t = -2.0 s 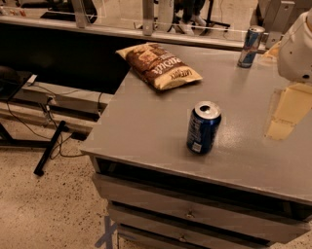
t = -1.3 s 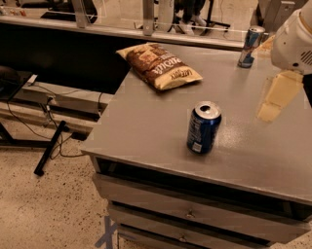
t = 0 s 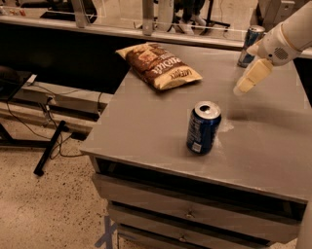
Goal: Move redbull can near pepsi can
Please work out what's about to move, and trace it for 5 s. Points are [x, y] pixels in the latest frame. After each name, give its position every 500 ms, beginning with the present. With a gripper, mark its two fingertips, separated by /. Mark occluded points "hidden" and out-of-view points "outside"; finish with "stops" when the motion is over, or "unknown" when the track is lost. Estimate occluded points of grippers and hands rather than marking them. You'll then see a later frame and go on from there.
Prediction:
robot gripper with yellow fingers: [237, 92]/[246, 53] [253, 75]/[268, 44] [250, 62]/[268, 37] [240, 52]/[259, 33] [234, 47]/[253, 31] [231, 45]/[252, 30] [222, 48]/[246, 31] [224, 47]/[248, 31] [226, 46]/[248, 31] [228, 45]/[249, 31] [235, 40]/[245, 34]

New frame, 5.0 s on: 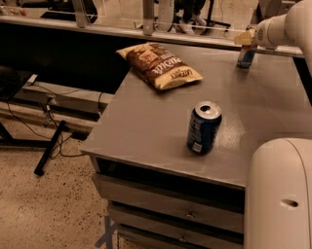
slim blue and silver Red Bull can: [250, 46] [260, 44] [261, 43] [263, 46] [269, 51] [294, 63] [310, 87] [308, 84] [307, 97] [299, 116] [285, 122]
robot gripper with yellow fingers: [235, 40]/[245, 34] [246, 36]/[254, 31] [246, 36]/[255, 31] [247, 38]/[256, 32] [253, 42]/[261, 36] [279, 53]/[286, 46] [300, 73]/[304, 67] [295, 72]/[298, 65] [297, 84]/[297, 75] [290, 105]/[287, 94] [275, 115]/[272, 101]

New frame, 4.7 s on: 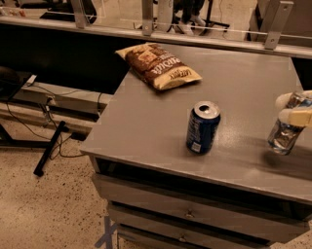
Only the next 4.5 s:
slim blue and silver Red Bull can: [290, 124] [283, 122] [273, 120] [261, 117] [250, 115] [242, 123] [233, 128] [230, 127] stops
robot gripper with yellow fingers: [280, 116]/[277, 103] [273, 115]/[269, 101] [262, 115]/[259, 99] [249, 115]/[248, 97] [236, 116]/[237, 96] [229, 124]/[229, 104] [221, 129]/[220, 107] [216, 133]/[215, 102] [232, 141]/[230, 88] [250, 146]/[247, 77]

